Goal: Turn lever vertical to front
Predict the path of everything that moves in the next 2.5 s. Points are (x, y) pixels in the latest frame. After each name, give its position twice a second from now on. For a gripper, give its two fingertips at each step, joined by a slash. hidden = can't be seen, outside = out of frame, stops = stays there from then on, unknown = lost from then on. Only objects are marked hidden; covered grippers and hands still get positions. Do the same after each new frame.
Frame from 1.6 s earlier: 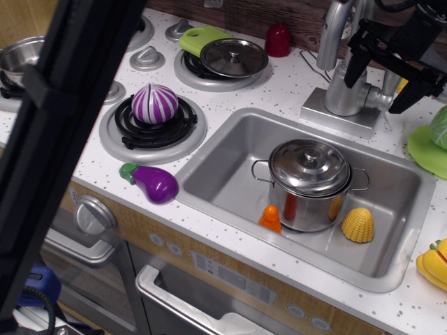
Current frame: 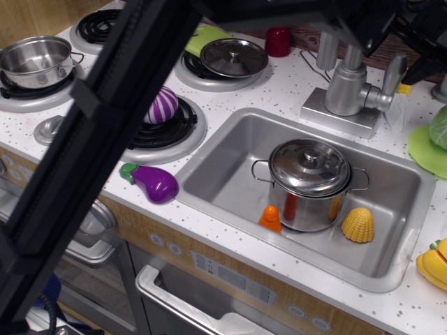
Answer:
silver faucet lever: (390, 83) (390, 83) (390, 84) (389, 87) (386, 91) (386, 94)
black robot gripper: (404, 82)/(446, 100) (396, 77)/(425, 91) (379, 72)/(402, 85) (376, 82)/(400, 92) (372, 92)/(397, 101) (371, 98)/(397, 105)

